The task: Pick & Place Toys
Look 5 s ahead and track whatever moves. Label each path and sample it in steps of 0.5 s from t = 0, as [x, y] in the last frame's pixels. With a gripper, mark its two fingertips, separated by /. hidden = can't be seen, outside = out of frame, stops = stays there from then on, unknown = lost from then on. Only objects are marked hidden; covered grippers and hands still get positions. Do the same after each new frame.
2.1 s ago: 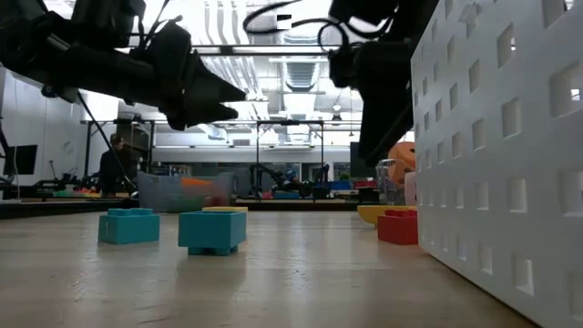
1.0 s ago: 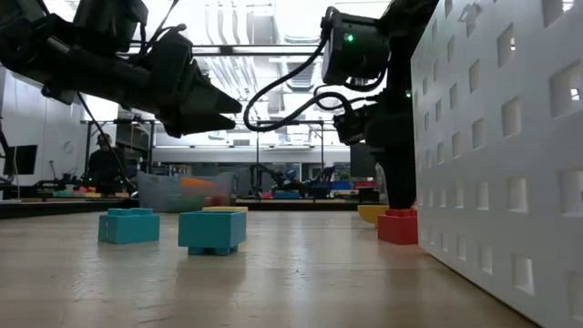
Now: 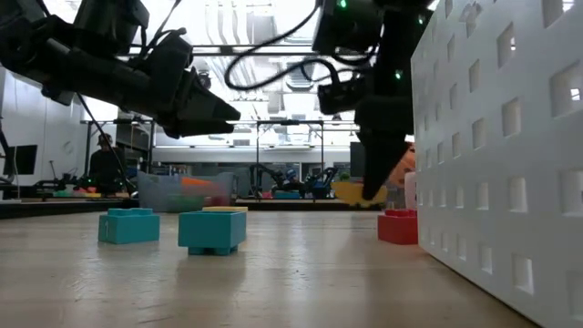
yellow curved toy block: [360, 193] [316, 135] [304, 122] [304, 123] [301, 126] [300, 132] [286, 130] [262, 121] [222, 132] [197, 157] [191, 184]
robot's left gripper: [234, 130]/[240, 118] [233, 135]/[242, 111] [259, 119]/[268, 84] [293, 151]/[307, 118] [296, 136]/[300, 126] [294, 140]/[297, 133] [291, 143]/[294, 137] [266, 126]/[268, 123] [214, 134]/[218, 133] [190, 158]/[195, 158] [186, 162]/[198, 163]
robot's right gripper: [368, 213]/[369, 210] [324, 157]/[327, 153] [312, 144]/[315, 140] [311, 142]/[315, 137] [309, 148]/[312, 142] [305, 158]/[312, 143] [309, 130]/[319, 114] [298, 64]/[301, 71] [392, 4]/[371, 32] [401, 11]/[379, 38] [399, 13]/[378, 40]

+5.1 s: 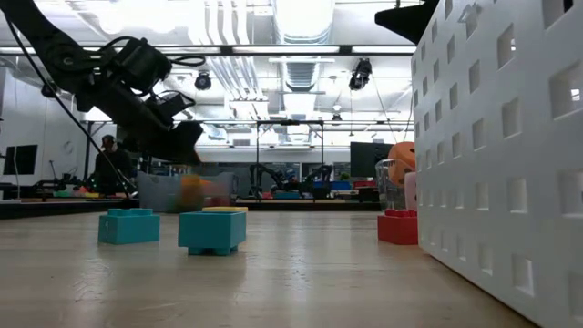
yellow curved toy block: [190, 190] [190, 193] [190, 197] [190, 201] hidden hidden hidden [190, 201] stops
pale yellow toy block: [225, 220] [225, 220] [225, 220] [225, 220] [225, 220] [227, 219] [239, 215] [260, 185] [251, 118] [207, 151] [196, 173]
robot's left gripper: [184, 162]/[200, 164] [206, 148]/[215, 146] [217, 141]/[206, 132] [235, 168]/[212, 165] [237, 202]/[209, 205] [242, 218]/[220, 228] [238, 219]/[228, 223] [277, 186]/[267, 186] [254, 125]/[255, 121] [201, 160]/[208, 158] [191, 168]/[207, 165]
robot's right gripper: [399, 13]/[378, 40] [399, 13]/[378, 40] [400, 18]/[378, 44] [405, 42]/[381, 63] [406, 44]/[382, 65] [406, 44]/[382, 65] [406, 44]/[382, 65] [405, 50]/[381, 71] [401, 55]/[377, 75] stops

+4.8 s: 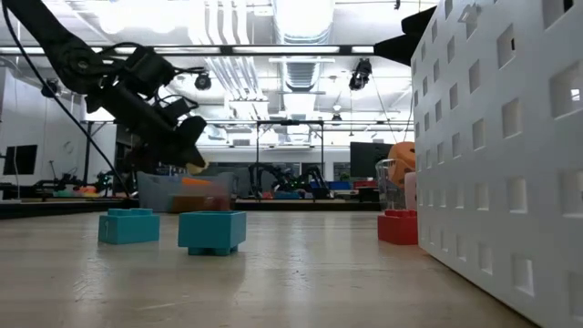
pale yellow toy block: [197, 164] [194, 188] [194, 190] [194, 190] [194, 190] [194, 190] [194, 190] hidden hidden hidden [194, 190]
teal toy block: [212, 232] [212, 232] [212, 232] [212, 232] [212, 232] [212, 232] [212, 232] [211, 233] [209, 233] [210, 220] [227, 158]
robot's left gripper: [195, 167]/[203, 166] [190, 168]/[210, 164] [215, 147]/[227, 137] [225, 120]/[210, 102] [224, 150]/[189, 143] [228, 205]/[162, 203] [240, 212]/[188, 213] [238, 214]/[199, 214] [235, 237]/[192, 237] [220, 235]/[196, 236] [256, 142]/[238, 137]

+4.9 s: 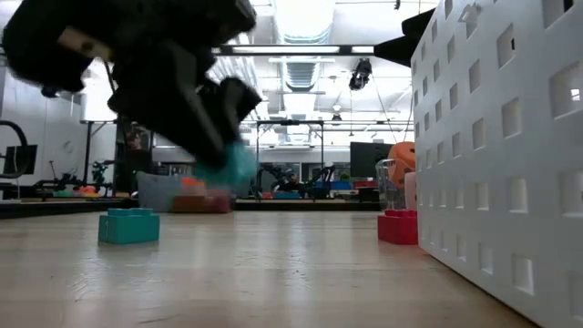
teal toy block: [225, 167] [235, 121] [208, 143] [207, 179] [208, 189] stops
robot's left gripper: [244, 170]/[224, 168] [251, 111]/[248, 104] [211, 147]/[217, 146] [196, 158]/[210, 155] [214, 152]/[225, 145] [217, 133]/[201, 123] [190, 151]/[151, 146] [188, 176]/[117, 154] [182, 186]/[106, 170] [176, 194]/[100, 185] [176, 199]/[87, 201]

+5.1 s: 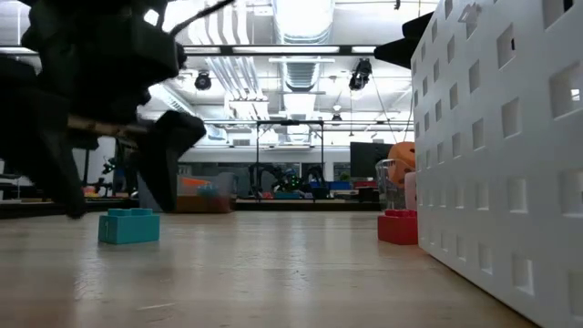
teal toy block: [128, 227] [128, 227] [155, 206] [206, 167] [278, 138] [262, 118] [218, 151] [209, 162] stops
robot's left gripper: [171, 210]/[82, 216] [165, 238]/[85, 255] [145, 236]/[112, 243] [228, 175]/[202, 176] [291, 144]/[284, 142] [268, 123]/[271, 120] [219, 156]/[226, 154] [208, 161]/[218, 161] [203, 162]/[222, 160] stops

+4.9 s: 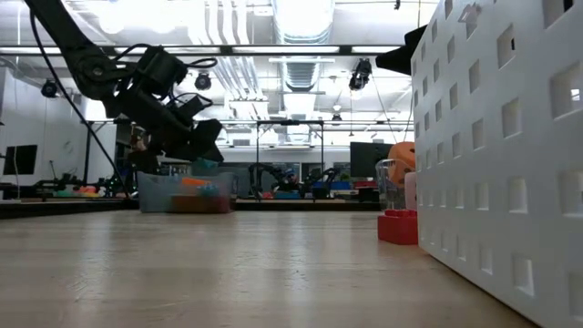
teal toy block: [205, 167] [210, 161] [217, 159] [222, 165] [220, 172] [221, 177] [222, 181] stops
robot's left gripper: [205, 161]/[223, 161] [213, 158]/[232, 154] [221, 162]/[240, 155] [219, 169]/[238, 164] [221, 166]/[240, 161] [225, 156]/[243, 153] [265, 80]/[265, 64] [282, 104]/[279, 88] [319, 159]/[308, 155] [366, 199]/[363, 204] [390, 202]/[391, 205]
robot's right gripper: [404, 66]/[380, 83] [403, 66]/[379, 83] [403, 65]/[379, 82] [403, 65]/[379, 83] [403, 65]/[379, 82] [403, 65]/[379, 82] [400, 71]/[378, 88] [369, 35]/[355, 53] [367, 3]/[353, 25] [367, 3]/[354, 26] [368, 9]/[354, 29]

